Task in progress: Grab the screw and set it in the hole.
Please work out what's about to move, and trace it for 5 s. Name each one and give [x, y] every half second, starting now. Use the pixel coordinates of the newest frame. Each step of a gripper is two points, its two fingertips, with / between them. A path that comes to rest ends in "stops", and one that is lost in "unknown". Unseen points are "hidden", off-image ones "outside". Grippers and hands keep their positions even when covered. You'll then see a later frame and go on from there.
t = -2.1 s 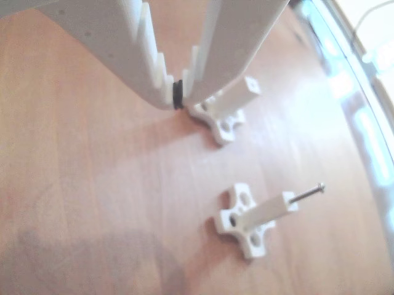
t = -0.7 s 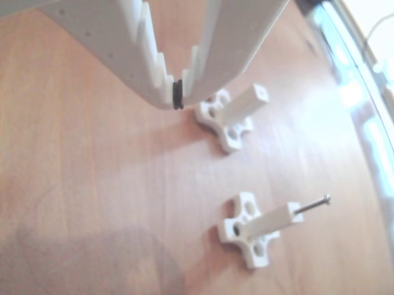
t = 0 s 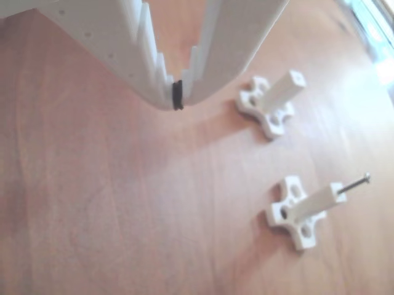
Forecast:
metal screw: [355, 184] [314, 194] [273, 203] [250, 177] [229, 152] [213, 138] [198, 135] [201, 133] [205, 120] [202, 116] [197, 114]
white gripper: [175, 104]/[181, 103] [175, 106]/[181, 105] [175, 108]/[181, 106] [176, 107]/[191, 107] [177, 107]/[202, 107] [177, 106]/[213, 107] [177, 106]/[222, 107] [177, 105]/[225, 107] stops

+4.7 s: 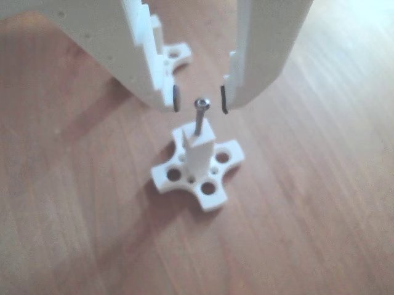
metal screw: [201, 116] [195, 113] [192, 111] [195, 108] [196, 104] [195, 101] [195, 102] [196, 104] [196, 103] [188, 105] [183, 105]
white gripper: [177, 106]/[225, 107] [177, 106]/[225, 107] [177, 106]/[225, 107] [177, 105]/[225, 107] [177, 105]/[225, 107] [177, 104]/[225, 106] [177, 105]/[223, 107] [177, 105]/[220, 107] [177, 105]/[214, 107] [177, 106]/[203, 106] [176, 105]/[190, 105]

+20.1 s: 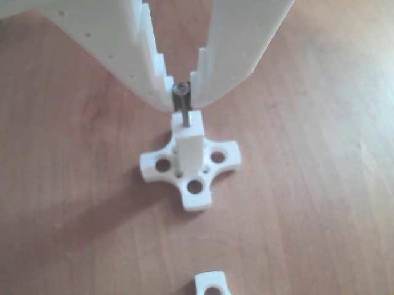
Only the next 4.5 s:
metal screw: [184, 104] [192, 96] [199, 86] [205, 74] [237, 65] [288, 58] [339, 50] [302, 80] [268, 84] [268, 84]
white gripper: [176, 105]/[190, 104] [176, 105]/[216, 105] [177, 104]/[237, 106] [177, 104]/[249, 105] [176, 104]/[239, 105] [176, 104]/[215, 104] [175, 104]/[191, 103] [175, 103]/[181, 103] stops

